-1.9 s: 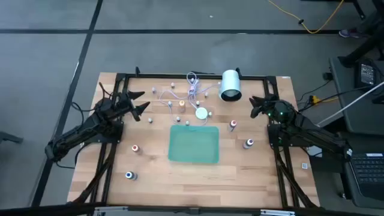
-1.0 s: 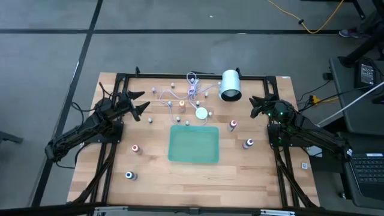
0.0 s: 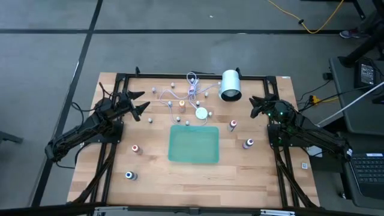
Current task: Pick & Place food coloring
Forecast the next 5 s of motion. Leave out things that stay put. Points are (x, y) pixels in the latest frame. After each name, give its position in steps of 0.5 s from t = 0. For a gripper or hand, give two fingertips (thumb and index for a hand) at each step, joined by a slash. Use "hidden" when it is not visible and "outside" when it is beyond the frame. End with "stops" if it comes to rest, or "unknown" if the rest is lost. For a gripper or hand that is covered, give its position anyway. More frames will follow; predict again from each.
robot's right gripper: (250, 98)/(253, 97) (250, 98)/(253, 97) (250, 98)/(253, 97) (246, 100)/(250, 98) (248, 95)/(252, 89) (251, 85)/(255, 76) (252, 71)/(256, 63) (231, 58)/(237, 49) (211, 56)/(217, 45) (205, 63)/(210, 53) (204, 74)/(207, 64)

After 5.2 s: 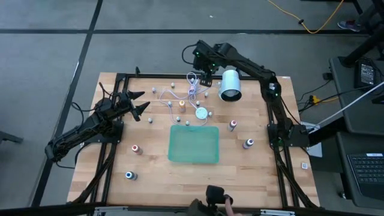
human hand: (224, 214)/(227, 199) (223, 215)/(225, 201) (222, 215)/(224, 203) stops
robot's right gripper: (204, 78)/(207, 69) (206, 88)/(209, 79) (207, 95)/(209, 87) (207, 99)/(209, 91) (207, 99)/(208, 93) (208, 98)/(208, 95) stops

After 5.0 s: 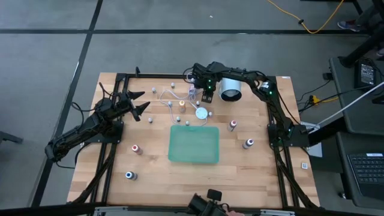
robot's right gripper: (208, 96)/(208, 94) (202, 91)/(203, 88) (203, 98)/(204, 95) (206, 118)/(206, 115) (208, 130)/(208, 127) (207, 143)/(208, 140) (208, 153)/(209, 150) (210, 157)/(210, 154) stops

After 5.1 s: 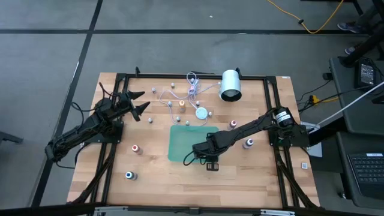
robot's right gripper: (209, 157)/(209, 152) (209, 157)/(209, 151) (211, 150)/(212, 140) (208, 131)/(210, 119) (207, 110)/(208, 98) (207, 108)/(207, 98) (210, 113)/(210, 103) (211, 117)/(210, 107) (212, 120)/(211, 110) (211, 119)/(211, 111) (211, 116)/(211, 114)

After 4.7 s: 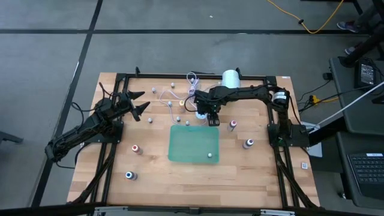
robot's right gripper: (211, 118)/(211, 112) (211, 115)/(211, 113) (212, 112)/(212, 109) (207, 122)/(207, 119) (206, 144)/(207, 141) (204, 152)/(204, 149) (203, 156)/(203, 153) (205, 156)/(205, 153) stops

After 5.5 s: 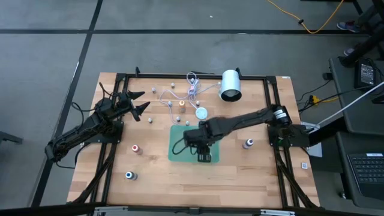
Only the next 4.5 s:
robot's right gripper: (200, 149)/(201, 142) (194, 123)/(195, 112) (195, 105)/(194, 95) (198, 100)/(198, 91) (198, 104)/(198, 95) (198, 105)/(198, 96) (198, 103)/(198, 99) (198, 101)/(198, 99) (197, 94)/(197, 92) (196, 95)/(196, 93)

